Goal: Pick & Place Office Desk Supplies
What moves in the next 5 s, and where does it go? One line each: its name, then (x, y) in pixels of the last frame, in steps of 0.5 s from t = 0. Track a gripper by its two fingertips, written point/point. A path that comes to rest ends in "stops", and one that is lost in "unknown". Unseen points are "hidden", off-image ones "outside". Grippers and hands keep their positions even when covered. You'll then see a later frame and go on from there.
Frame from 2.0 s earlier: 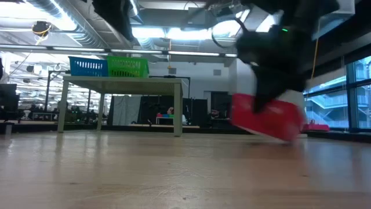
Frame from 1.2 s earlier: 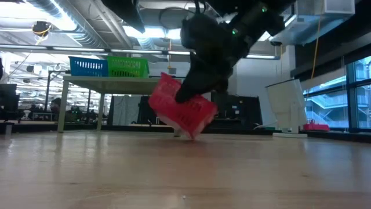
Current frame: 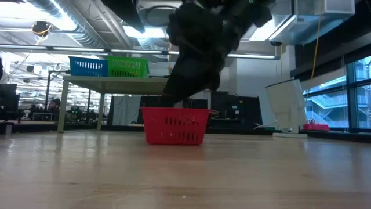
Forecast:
red plastic basket: (175, 125) (175, 125) (175, 125) (175, 125) (175, 125) (175, 125) (174, 126) (179, 102) (184, 71) (184, 45) (181, 36)
robot's left gripper: (145, 33)/(143, 32) (143, 33)/(142, 31) (147, 33)/(147, 29) (169, 52)/(169, 49) (178, 101)/(177, 101) (176, 115)/(173, 117) (173, 125)/(172, 125) (175, 107)/(175, 107) (179, 60)/(179, 60) (184, 22)/(184, 22) (177, 32)/(177, 32)
robot's right gripper: (166, 94)/(172, 102) (225, 85)/(217, 87) (272, 68)/(264, 72) (281, 73)/(277, 76) (277, 76)/(280, 77) (290, 79)/(285, 84) (297, 77)/(289, 84) stops

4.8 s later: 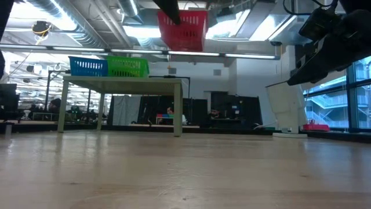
red plastic basket: (183, 30) (178, 45) (175, 57) (172, 62) (169, 64) (167, 67) stops
robot's left gripper: (179, 24)/(179, 24) (174, 41)/(174, 41) (168, 54)/(168, 54) (168, 58)/(167, 58) (165, 62)/(165, 62) (163, 65)/(163, 65) (163, 65)/(163, 65) (163, 64)/(162, 65) (161, 58)/(160, 60) (158, 33)/(157, 34) outside

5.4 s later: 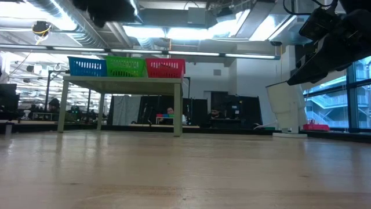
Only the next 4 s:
robot's left gripper: (137, 18)/(135, 11) (120, 57)/(120, 53) (109, 64)/(108, 60) (102, 71)/(104, 70) stops
robot's right gripper: (297, 77)/(288, 83) (297, 77)/(288, 83) (297, 77)/(288, 83) (297, 77)/(289, 83) (297, 77)/(289, 83) (297, 69)/(288, 77) (281, 26)/(277, 37) (282, 44)/(284, 51) (284, 44)/(287, 50)

